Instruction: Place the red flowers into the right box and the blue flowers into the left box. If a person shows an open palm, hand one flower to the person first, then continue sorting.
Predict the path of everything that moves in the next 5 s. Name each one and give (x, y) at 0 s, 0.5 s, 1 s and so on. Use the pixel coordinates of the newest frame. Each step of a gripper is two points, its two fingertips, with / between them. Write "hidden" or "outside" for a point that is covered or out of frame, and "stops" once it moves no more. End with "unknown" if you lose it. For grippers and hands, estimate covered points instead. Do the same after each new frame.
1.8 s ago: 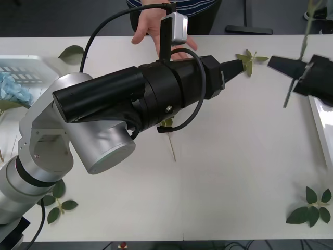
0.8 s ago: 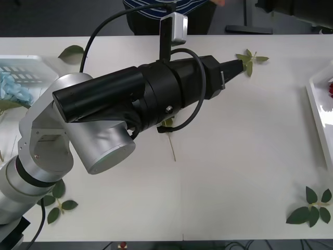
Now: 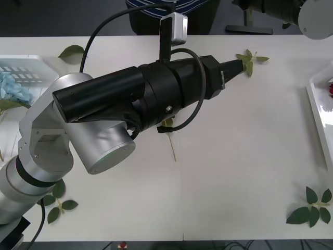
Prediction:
robot's left gripper: (238, 63)/(201, 67) (243, 62)/(206, 67) (203, 81)/(168, 83) (180, 80)/(146, 82) (168, 94)/(137, 99) (161, 109)/(133, 115) (165, 111)/(138, 117) (161, 114)/(139, 118) (151, 118)/(151, 118) (151, 118)/(151, 118) (160, 116)/(141, 117)
robot's right gripper: outside outside outside (235, 18)/(262, 9) (281, 48)/(294, 35) (290, 109)/(290, 83) (271, 132)/(270, 103) (240, 145)/(242, 117) (234, 146)/(236, 119) stops

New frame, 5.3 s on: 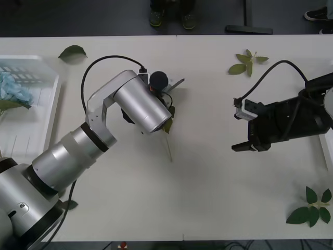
blue flower: (158, 108) (158, 108) (158, 108) (158, 108) (157, 108) (155, 109) (141, 102) (89, 81) (36, 84) (3, 93) (3, 112)
robot's left gripper: (159, 112)/(136, 113) (170, 114)/(147, 118) (174, 115)/(152, 119) (171, 121)/(149, 124) (164, 123)/(153, 125) (161, 126)/(161, 126) (151, 120)/(151, 120) (81, 102)/(80, 102) (5, 99)/(5, 99) outside outside

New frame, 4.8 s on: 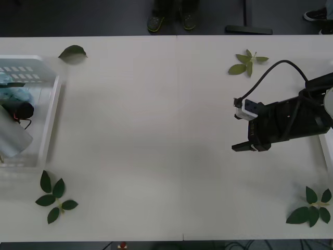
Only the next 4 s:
blue flower: (1, 103) (6, 115) (11, 120) (16, 123) (17, 127) (19, 131) stops
robot's left gripper: outside outside (4, 133)/outside (7, 137)/outside (42, 130)/(5, 115) (63, 114)/(42, 85) (108, 112)/(104, 78) (118, 114)/(115, 82) (117, 110)/(112, 78)

